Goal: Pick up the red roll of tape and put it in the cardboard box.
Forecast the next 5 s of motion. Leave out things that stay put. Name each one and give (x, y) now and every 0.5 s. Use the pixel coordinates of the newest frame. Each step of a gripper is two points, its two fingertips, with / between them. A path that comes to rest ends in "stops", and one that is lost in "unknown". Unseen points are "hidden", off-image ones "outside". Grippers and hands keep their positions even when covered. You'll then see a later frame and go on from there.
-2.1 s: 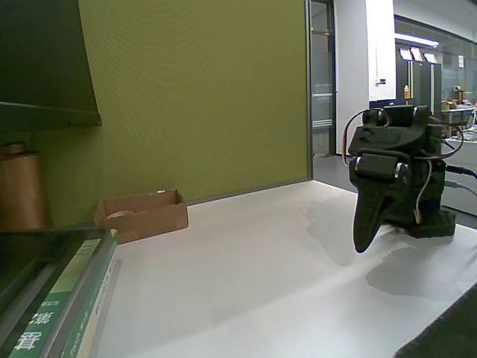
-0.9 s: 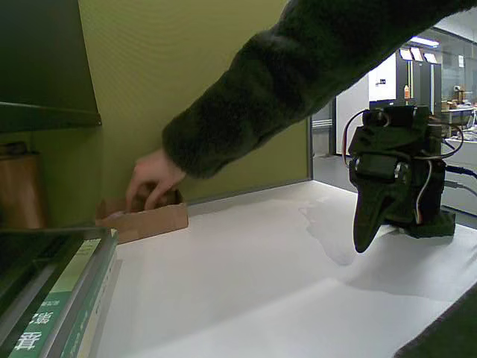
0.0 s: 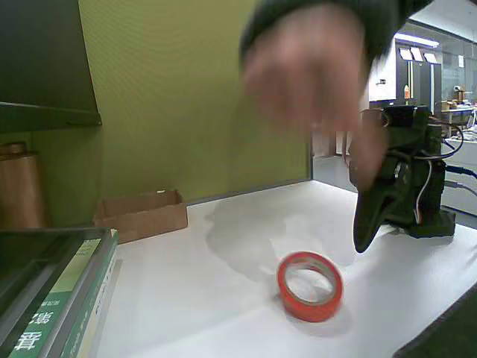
red roll of tape: (310, 286) (256, 303) (252, 320) (253, 324) stops
black robot gripper: (359, 251)/(362, 249) (359, 251)/(362, 249) (359, 251)/(362, 249) (361, 251)/(364, 250) (363, 252)/(366, 251) (322, 195)/(326, 205) (287, 184)/(297, 195) (278, 213)/(293, 216) (271, 246)/(290, 238) (254, 280)/(276, 266) (243, 298)/(267, 281)

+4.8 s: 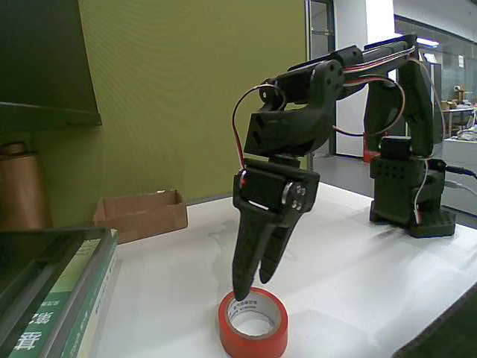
red roll of tape: (253, 324) (253, 324) (253, 324) (251, 317) (248, 309) (219, 277) (170, 212) (150, 159) (139, 145) (138, 158) (140, 174)
black robot gripper: (239, 299)/(264, 282) (247, 297)/(270, 279) (257, 312)/(279, 291) (257, 308)/(275, 290) (258, 303)/(271, 290) (231, 274)/(245, 269) (183, 211)/(193, 216) (160, 164)/(165, 174) (148, 150)/(151, 162) (147, 162)/(151, 172) (148, 177)/(153, 186)

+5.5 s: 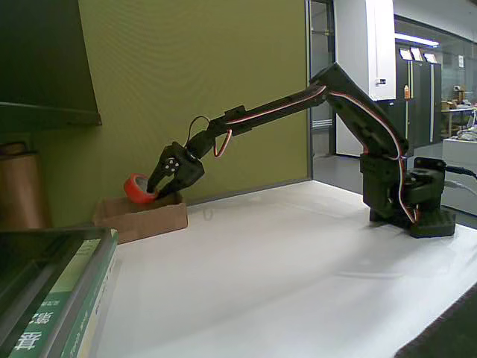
red roll of tape: (141, 189) (144, 191) (130, 211) (125, 217) stops
black robot gripper: (148, 192)/(156, 198) (151, 194)/(158, 200) (138, 191)/(156, 201) (139, 171)/(152, 179) (151, 149)/(154, 155) (176, 135)/(178, 140) (224, 135)/(225, 141) (271, 172)/(273, 176) (319, 209)/(321, 211) (349, 239)/(352, 238) (359, 250)/(362, 249)

